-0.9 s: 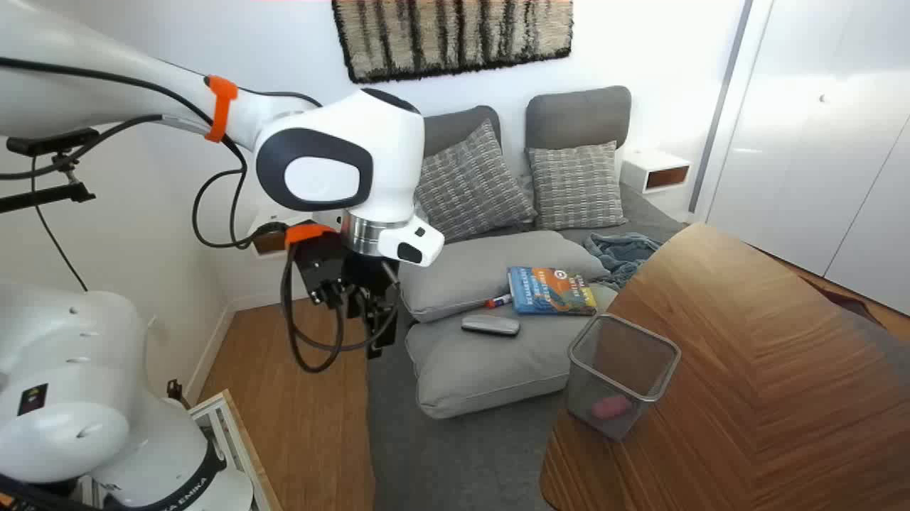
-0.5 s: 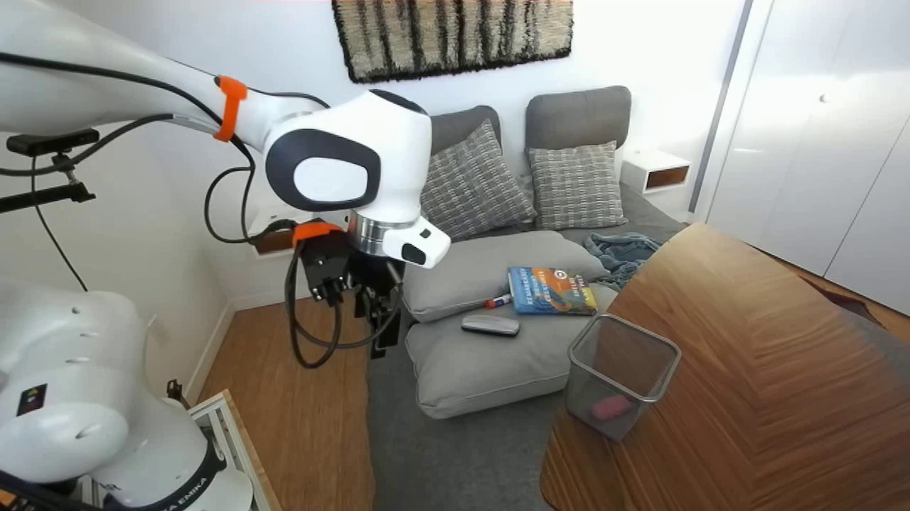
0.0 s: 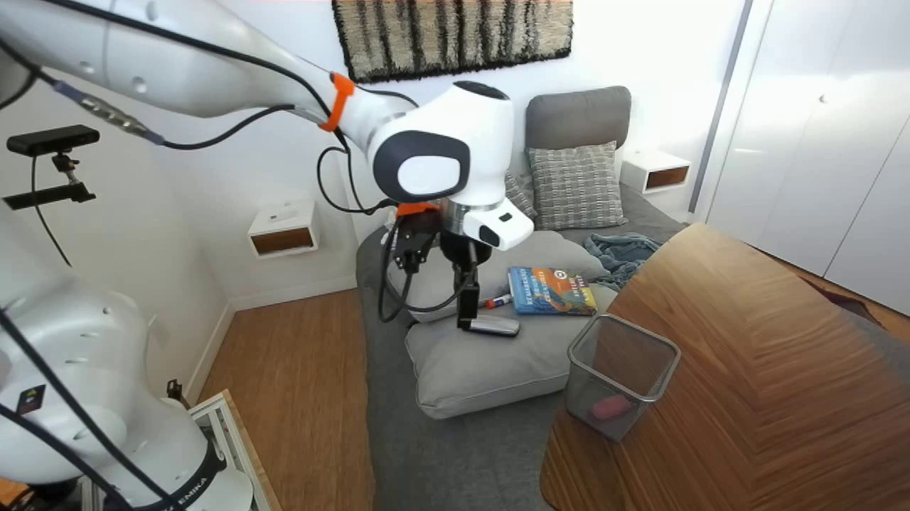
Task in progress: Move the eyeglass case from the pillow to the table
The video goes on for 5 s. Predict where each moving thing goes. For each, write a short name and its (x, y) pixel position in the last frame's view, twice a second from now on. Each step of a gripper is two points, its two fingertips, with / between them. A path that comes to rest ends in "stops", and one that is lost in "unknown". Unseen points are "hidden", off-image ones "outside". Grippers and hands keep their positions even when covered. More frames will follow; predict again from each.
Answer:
grey eyeglass case: (491, 325) (491, 325) (491, 325) (491, 325) (491, 325) (493, 320) (497, 313) (501, 305) (527, 279) (564, 244) (591, 219)
gripper: (463, 328)/(460, 293) (491, 308)/(492, 284) (493, 308)/(496, 285) (492, 322)/(501, 302) (492, 328)/(498, 308) (487, 330)/(492, 311) (487, 336)/(490, 320) (490, 324)/(494, 312) (529, 275)/(537, 264) (546, 252)/(557, 239) (593, 228)/(612, 212)

